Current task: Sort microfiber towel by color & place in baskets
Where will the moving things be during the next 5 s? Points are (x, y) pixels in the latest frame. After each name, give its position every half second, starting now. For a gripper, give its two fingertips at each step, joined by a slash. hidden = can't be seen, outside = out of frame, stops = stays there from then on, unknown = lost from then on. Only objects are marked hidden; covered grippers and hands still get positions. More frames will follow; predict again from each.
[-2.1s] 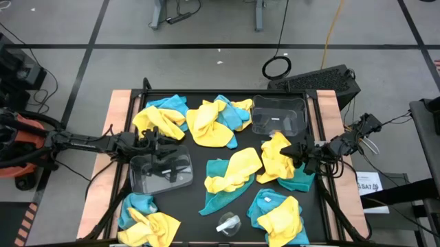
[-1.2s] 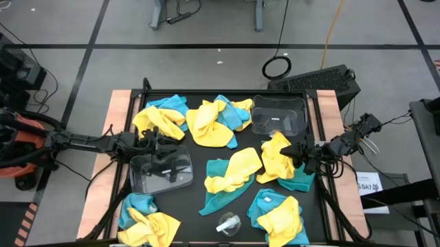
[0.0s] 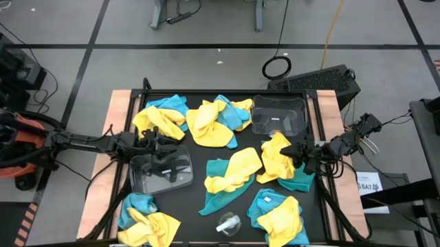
robot's right gripper: (280, 153)/(281, 151) (280, 153)/(281, 151) (280, 153)/(281, 151) (281, 154)/(282, 151) (296, 176)/(294, 172) (327, 153)/(324, 148) (293, 140)/(292, 134) (269, 156)/(270, 140) (274, 194)/(272, 174) (278, 183)/(279, 166) (278, 179)/(280, 164)

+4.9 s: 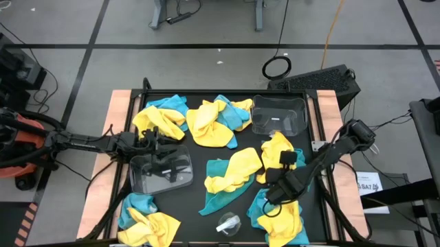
yellow microfiber towel: (276, 158) (274, 158) (272, 157) (239, 159) (211, 159) (190, 163) (177, 168) (175, 171) (178, 174) stops
robot's right gripper: (281, 178)/(283, 163) (277, 173)/(277, 171) (274, 169)/(274, 169) (234, 156)/(234, 156) (206, 147)/(206, 147) (186, 152)/(186, 152) (173, 157)/(173, 157) (173, 166)/(173, 165) (179, 174)/(179, 169) (186, 182)/(183, 167) (196, 189)/(192, 176)

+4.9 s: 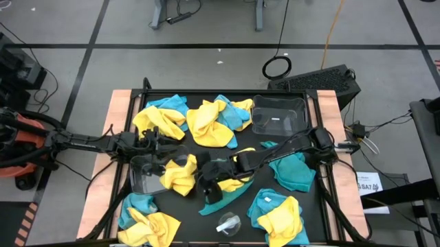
yellow microfiber towel: (179, 175) (180, 175) (179, 175) (175, 175) (174, 174) (175, 172) (176, 171) (176, 171) (176, 171) (180, 163) (182, 167)
clear plastic basket: (161, 170) (161, 170) (161, 170) (161, 170) (161, 170) (161, 170) (161, 170) (161, 170) (161, 170) (168, 156) (170, 159)
robot's right gripper: (195, 188)/(191, 175) (193, 186)/(190, 179) (187, 182)/(187, 182) (174, 173)/(174, 173) (174, 166)/(174, 165) (181, 173)/(180, 170) (182, 171)/(180, 163) (191, 182)/(188, 175) (191, 180)/(189, 177) (188, 177)/(188, 177) (191, 183)/(190, 181)

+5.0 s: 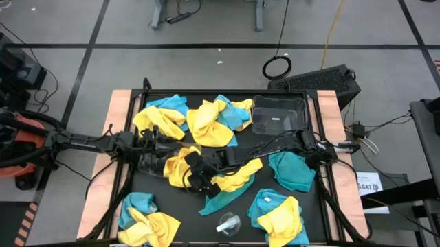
robot's left gripper: (177, 142)/(177, 150) (177, 142)/(177, 150) (177, 142)/(177, 150) (177, 142)/(177, 150) (177, 142)/(177, 150) (177, 141)/(177, 149) (175, 131)/(176, 139) (164, 112)/(169, 119) (163, 111)/(170, 116) (163, 116)/(171, 121) (169, 121)/(170, 121)
robot's right gripper: (191, 183)/(190, 181) (190, 180)/(190, 179) (183, 175)/(183, 175) (184, 163)/(184, 163) (186, 165)/(185, 164) (188, 168)/(186, 160) (210, 171)/(207, 161) (222, 171)/(219, 159) (238, 175)/(235, 164) (249, 182)/(246, 171) (251, 187)/(249, 175)

